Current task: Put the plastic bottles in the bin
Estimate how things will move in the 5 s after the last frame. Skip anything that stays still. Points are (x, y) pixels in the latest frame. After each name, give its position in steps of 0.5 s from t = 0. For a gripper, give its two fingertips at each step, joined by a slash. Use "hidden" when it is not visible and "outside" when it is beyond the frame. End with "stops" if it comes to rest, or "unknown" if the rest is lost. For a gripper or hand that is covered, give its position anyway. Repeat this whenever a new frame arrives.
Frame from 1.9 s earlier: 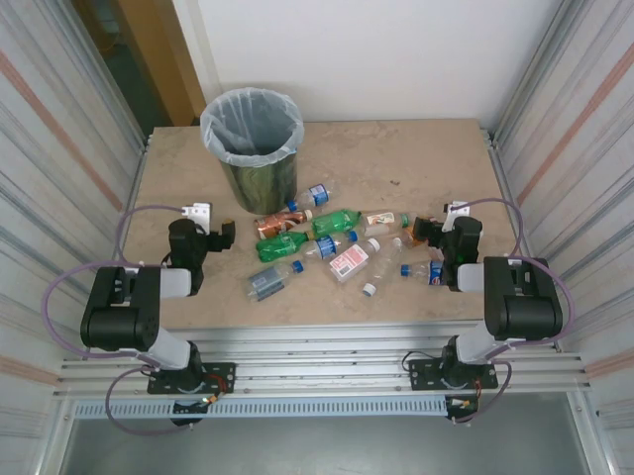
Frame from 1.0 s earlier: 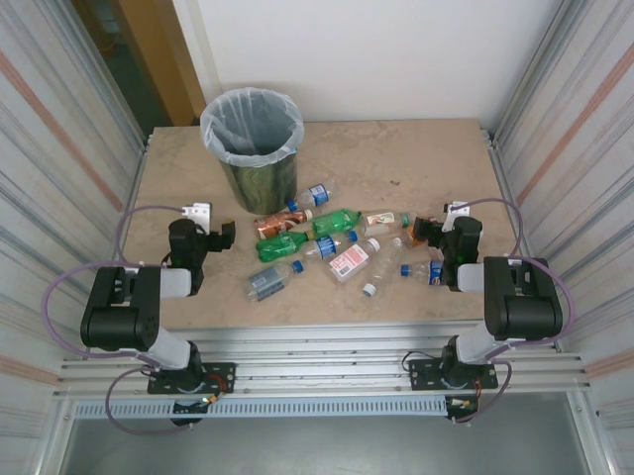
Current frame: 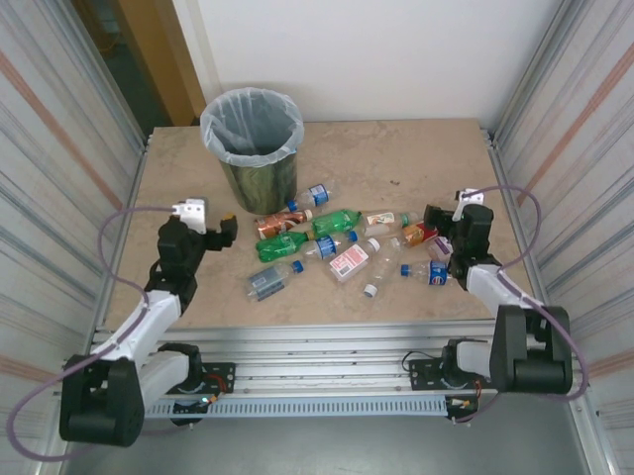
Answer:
clear square bottle with blue cap: (272, 281) (272, 281) (272, 281) (272, 281) (271, 279) (270, 275) (269, 270) (274, 240) (261, 167) (250, 118) (248, 99)
robot's left gripper: (193, 212)/(229, 214) (242, 239)/(276, 252) (248, 268)/(281, 283) (246, 273)/(276, 291) (243, 273)/(272, 291) (250, 277)/(272, 290) (256, 279)/(269, 288) (265, 252)/(281, 260) (260, 188)/(277, 194) (246, 105)/(264, 109) (241, 113)/(256, 116)
robot's right gripper: (435, 206)/(470, 211) (450, 210)/(485, 223) (451, 222)/(486, 237) (453, 223)/(487, 238) (455, 223)/(490, 238) (454, 223)/(489, 238) (454, 223)/(489, 239) (455, 227)/(490, 242) (450, 232)/(485, 247) stops

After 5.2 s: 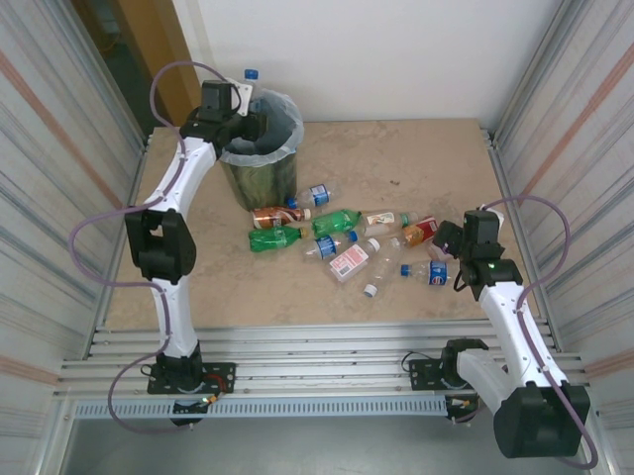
clear square bottle with blue cap: (252, 105) (262, 132) hidden hidden hidden hidden hidden hidden hidden hidden hidden
clear unlabelled bottle with white cap: (383, 266) (383, 266) (383, 266) (383, 266) (383, 266) (383, 266) (383, 266) (383, 266) (383, 265) (382, 263) (380, 247)
robot's left gripper: (246, 117)/(261, 120) (244, 114)/(269, 118) (239, 107)/(271, 112) (224, 89)/(262, 96) (286, 156)/(321, 168) (334, 206)/(362, 216) (359, 236)/(383, 248) (370, 254)/(389, 265) (375, 259)/(394, 271) (370, 264)/(390, 277) (371, 262)/(387, 273)
robot's right gripper: (448, 231)/(482, 246) (448, 232)/(482, 248) (449, 232)/(484, 249) (448, 239)/(480, 259) (447, 241)/(478, 262) (447, 242)/(479, 263) (448, 243)/(479, 265) stops

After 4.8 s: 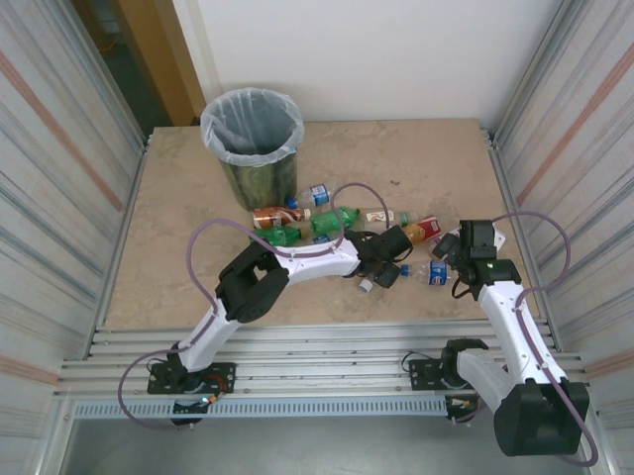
clear unlabelled bottle with white cap: (381, 261) (378, 226) (356, 180) (301, 120) (263, 88) (255, 99) (256, 105) hidden hidden hidden hidden
robot's left gripper: (372, 264)/(388, 275) (376, 242)/(393, 254) (345, 179)/(365, 191) (290, 123)/(312, 132) (253, 92)/(275, 99) (246, 102)/(266, 109) (248, 107)/(267, 112) (252, 114)/(271, 119) (254, 119)/(277, 123) (251, 118)/(279, 123) (240, 95)/(271, 101)

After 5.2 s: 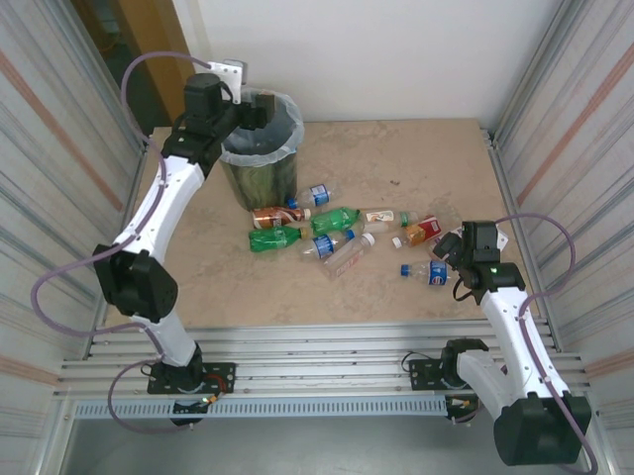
clear bottle with pink label: (348, 256) (348, 256) (348, 256) (348, 256) (348, 256) (348, 256) (348, 256) (348, 256) (349, 245) (344, 220) (320, 175)
robot's left gripper: (233, 91)/(267, 97) (252, 116)/(289, 129) (302, 176)/(335, 195) (334, 237)/(357, 252) (337, 249)/(359, 265) (335, 253)/(353, 267) (339, 254)/(353, 265) (339, 258)/(352, 270) (342, 259)/(353, 268) (342, 229)/(354, 238) (312, 184)/(326, 191)

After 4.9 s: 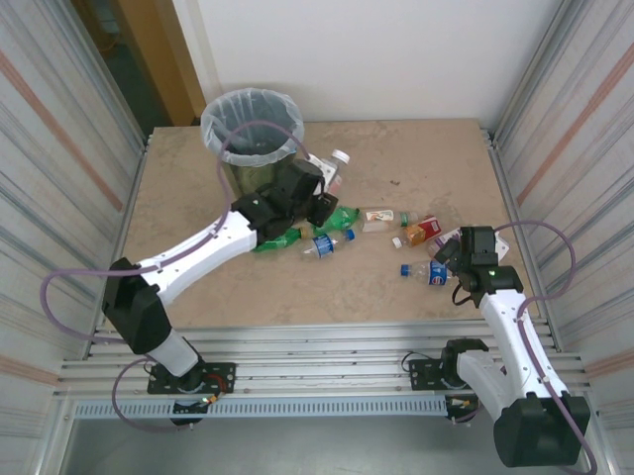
clear bottle with pink label: (326, 183) (282, 122) (245, 93) (248, 100) (250, 105) hidden hidden hidden hidden hidden hidden
robot's left gripper: (317, 192)/(330, 199) (274, 135)/(290, 140) (237, 104)/(253, 107) (239, 110)/(254, 112) (243, 117)/(257, 119) (241, 121)/(262, 124) (238, 121)/(265, 124) (225, 99)/(259, 103) (231, 104)/(272, 112) (253, 140)/(292, 155) (271, 184)/(306, 196)
robot's right gripper: (449, 254)/(479, 277) (449, 254)/(479, 277) (451, 254)/(481, 278) (452, 254)/(482, 279) (453, 254)/(483, 279) (457, 253)/(487, 278) (458, 252)/(487, 278) (459, 252)/(488, 278) (459, 252)/(488, 278) (459, 261)/(489, 287) (453, 263)/(480, 290)

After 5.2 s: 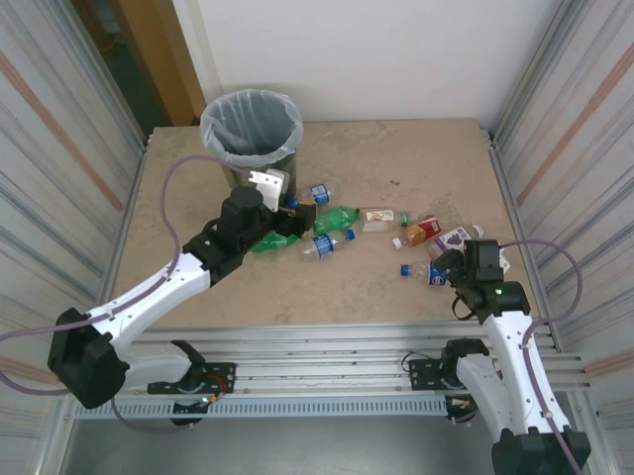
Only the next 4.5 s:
clear bottle with blue label: (430, 272) (430, 272) (430, 272) (430, 272) (430, 271) (431, 272) (435, 272) (430, 255) (399, 233) (364, 211)
robot's left gripper: (277, 191)/(311, 203) (287, 201)/(319, 212) (291, 205)/(322, 215) (291, 206)/(322, 216) (292, 209)/(323, 219) (293, 210)/(324, 220) (293, 211)/(324, 220) (293, 211)/(324, 219) (299, 197)/(329, 205) (327, 181)/(349, 191)
robot's right gripper: (445, 263)/(471, 291) (434, 269)/(458, 298) (419, 261)/(445, 286) (414, 261)/(440, 285) (417, 260)/(442, 284) (418, 264)/(439, 286) (423, 271)/(437, 286) (422, 254)/(437, 268) (389, 232)/(408, 234) (353, 222)/(372, 216)

